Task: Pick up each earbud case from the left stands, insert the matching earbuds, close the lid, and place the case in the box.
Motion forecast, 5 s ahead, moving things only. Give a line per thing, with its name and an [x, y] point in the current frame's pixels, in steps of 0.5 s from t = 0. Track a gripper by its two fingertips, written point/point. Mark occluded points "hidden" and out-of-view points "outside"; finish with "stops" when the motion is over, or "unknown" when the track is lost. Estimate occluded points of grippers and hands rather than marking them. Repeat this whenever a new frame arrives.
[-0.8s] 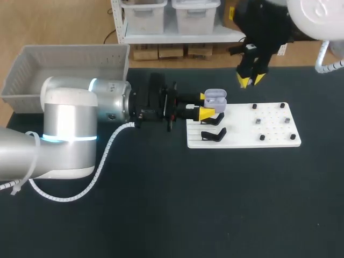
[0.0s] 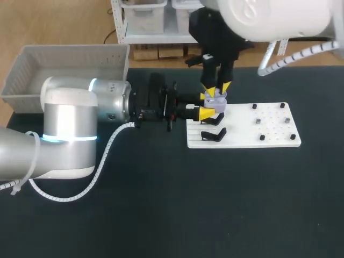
lavender earbud case: [216, 101] [216, 101] [216, 101] [216, 101] [216, 101] [216, 101] [216, 102] [216, 103] [215, 103] [183, 77] [115, 49]
lavender earbud: [217, 94] [213, 96] [213, 97] [213, 98] [212, 99] [211, 100] [211, 100] hidden hidden hidden hidden
robot's left gripper: [214, 103]/[214, 110] [214, 103]/[214, 110] [214, 103]/[214, 110] [214, 103]/[214, 110] [214, 103]/[214, 110] [214, 103]/[214, 110] [214, 103]/[214, 110] [214, 103]/[214, 110] [214, 103]/[214, 110] [187, 77]/[188, 85] [110, 44]/[113, 51]
robot's right gripper: [214, 95]/[220, 93] [209, 97]/[215, 95] [210, 99]/[216, 96] [210, 98]/[216, 96] [208, 100]/[215, 98] [202, 82]/[234, 75] [219, 76]/[256, 77] [218, 90]/[253, 90] [223, 81]/[260, 80] [248, 69]/[288, 67] [254, 79]/[295, 76]

